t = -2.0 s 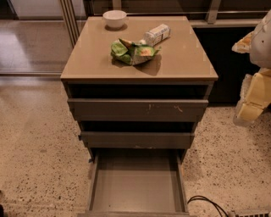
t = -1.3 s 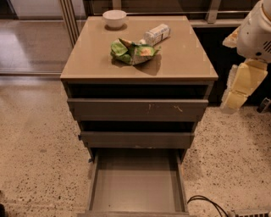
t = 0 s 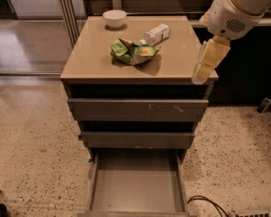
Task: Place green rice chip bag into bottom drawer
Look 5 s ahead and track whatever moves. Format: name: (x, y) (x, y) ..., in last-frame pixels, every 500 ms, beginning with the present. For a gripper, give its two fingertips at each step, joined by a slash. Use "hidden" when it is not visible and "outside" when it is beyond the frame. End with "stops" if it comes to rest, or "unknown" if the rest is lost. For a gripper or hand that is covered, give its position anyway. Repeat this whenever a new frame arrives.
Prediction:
robot gripper: (196, 82)/(200, 21) (182, 69)/(188, 17) (167, 63)/(176, 18) (156, 62)/(167, 19) (154, 62)/(164, 21) (145, 63)/(156, 23) (138, 63)/(149, 25) (134, 66)/(144, 30) (132, 70)/(139, 34) (130, 71)/(137, 40) (129, 67)/(133, 47)

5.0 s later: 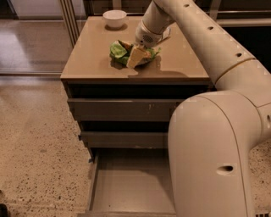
green rice chip bag: (133, 54) (132, 56) (131, 58) (127, 56) (122, 49) (126, 42) (130, 39) (130, 41) (129, 42) (128, 48) (126, 60)
robot gripper: (129, 67)/(133, 47) (131, 64)/(133, 52) (132, 61)/(133, 56) (128, 58)/(129, 52) (124, 50)/(125, 44) (128, 43)/(128, 38) (133, 40)/(132, 34) (133, 43)/(133, 37) (132, 45)/(132, 39) (131, 50)/(130, 43) (129, 62)/(129, 55)

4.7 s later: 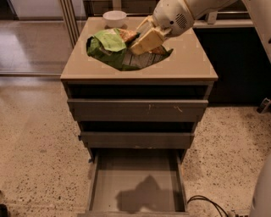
green rice chip bag: (127, 50) (125, 66) (123, 82) (122, 100) (124, 122) (125, 140) (125, 151) (127, 158) (129, 162) (129, 169) (129, 177)
robot gripper: (131, 52)/(130, 45) (129, 67)/(128, 60) (127, 83)/(126, 76) (127, 101)/(126, 95) (129, 124)/(128, 117) (129, 142)/(128, 136) (128, 154)/(127, 149) (130, 161)/(129, 156) (130, 165)/(130, 160) (130, 172)/(130, 167) (129, 179)/(129, 174)

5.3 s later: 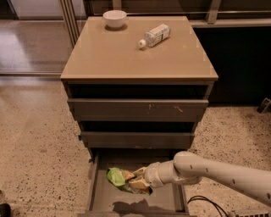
green rice chip bag: (129, 181) (129, 184) (130, 192) (131, 195) (131, 195) (132, 193) (133, 189) stops
robot gripper: (129, 184)/(129, 179) (129, 186)/(129, 182) (130, 193)/(130, 189) (131, 197)/(131, 193) (131, 197)/(131, 193) (132, 195)/(132, 191) (133, 191)/(133, 187) (132, 188)/(132, 184) (131, 188)/(132, 184) (130, 189)/(133, 182) (129, 190)/(135, 180)

